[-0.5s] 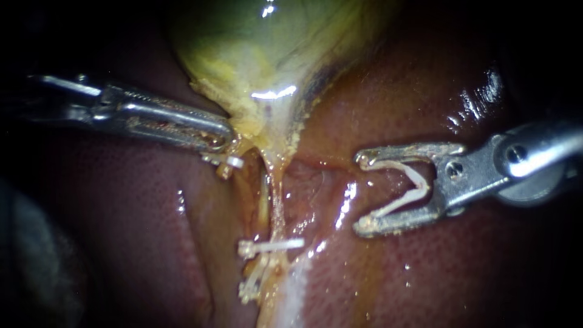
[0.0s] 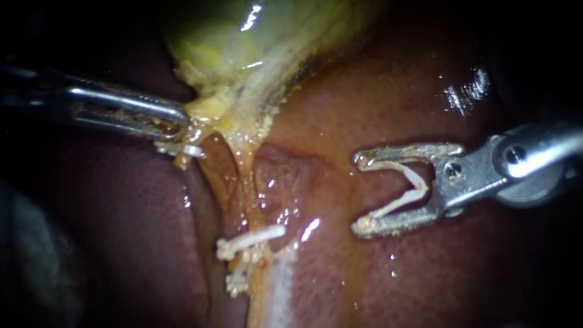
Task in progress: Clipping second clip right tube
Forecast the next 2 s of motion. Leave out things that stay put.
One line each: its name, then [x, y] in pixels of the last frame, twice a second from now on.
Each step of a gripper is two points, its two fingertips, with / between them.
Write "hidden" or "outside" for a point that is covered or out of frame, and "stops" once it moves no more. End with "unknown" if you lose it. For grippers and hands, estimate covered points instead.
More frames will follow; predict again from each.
white polymer clip: [392, 192] [341, 202] [272, 217] [243, 225] [235, 254]
thin tissue tube: [252, 211] [251, 210] [251, 210] [246, 211] [239, 217]
white locked clip: [251, 241] [250, 240] [250, 240] [246, 243] [233, 256]
right gripper: [353, 159]/[353, 229] [305, 171]/[298, 239] [248, 188]/[230, 248] [214, 202]/[201, 251] [198, 230]/[191, 289]

